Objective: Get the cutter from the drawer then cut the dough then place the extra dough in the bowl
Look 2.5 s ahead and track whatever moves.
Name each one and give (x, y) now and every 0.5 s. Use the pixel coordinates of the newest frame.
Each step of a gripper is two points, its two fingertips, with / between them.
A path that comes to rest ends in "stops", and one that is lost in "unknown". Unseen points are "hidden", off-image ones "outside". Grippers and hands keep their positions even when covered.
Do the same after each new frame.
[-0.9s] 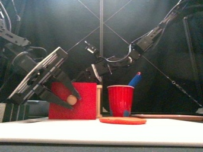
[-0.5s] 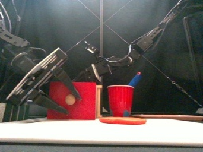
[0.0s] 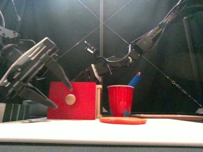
round metal cutter with handle: hidden hidden hidden hidden (79, 68) (134, 85)
left gripper: (72, 90)/(57, 107) (60, 41)/(58, 58) (56, 25)/(59, 37) (55, 28)/(58, 40) (54, 30)/(58, 41) (58, 33)/(60, 44)
right gripper: (69, 84)/(72, 88) (70, 80)/(74, 85) (73, 73)/(78, 79) (77, 90)/(82, 93) (78, 66)/(82, 68) (129, 74)/(132, 76)

